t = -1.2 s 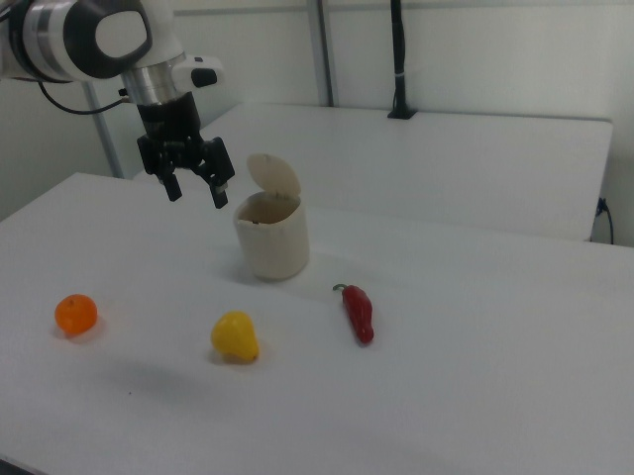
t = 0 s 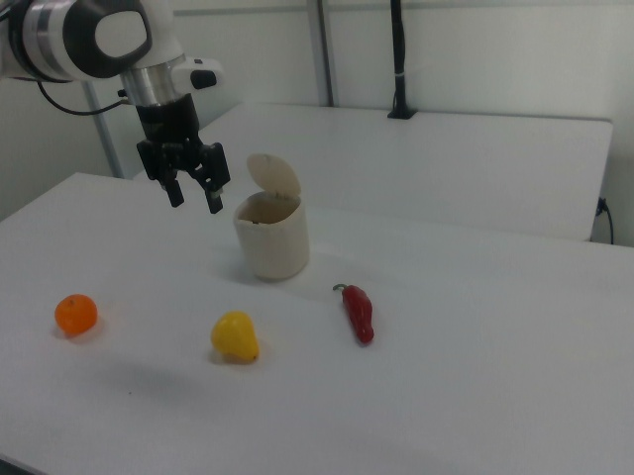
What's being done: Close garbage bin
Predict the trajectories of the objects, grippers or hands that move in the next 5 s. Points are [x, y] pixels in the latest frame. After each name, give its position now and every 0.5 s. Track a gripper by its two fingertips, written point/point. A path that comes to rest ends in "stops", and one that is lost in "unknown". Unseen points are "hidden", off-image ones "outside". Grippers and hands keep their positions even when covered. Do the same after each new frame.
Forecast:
cream garbage bin lid: [274, 176] [274, 176] [274, 176] [274, 176] [274, 176] [274, 176] [273, 179] [271, 186] [270, 196] [269, 205] [268, 207]
gripper: [220, 211]/[183, 206] [204, 214]/[202, 214] [214, 208]/[214, 208] [253, 158]/[253, 158] [268, 133]/[268, 133] [271, 139]/[271, 139] [269, 156]/[269, 156] [261, 192]/[261, 192] [258, 212]/[258, 212] stops

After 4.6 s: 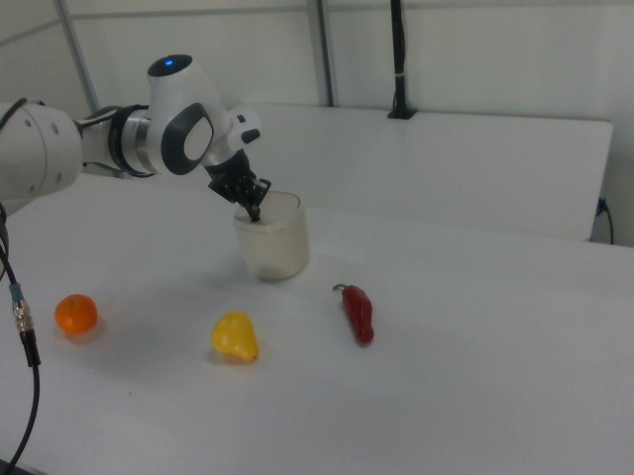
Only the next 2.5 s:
gripper: [259, 216]/[259, 216] [260, 212]/[259, 212] [234, 200]/[234, 200] [204, 204]/[204, 204] [207, 209]/[186, 206] [216, 207]/[174, 199]

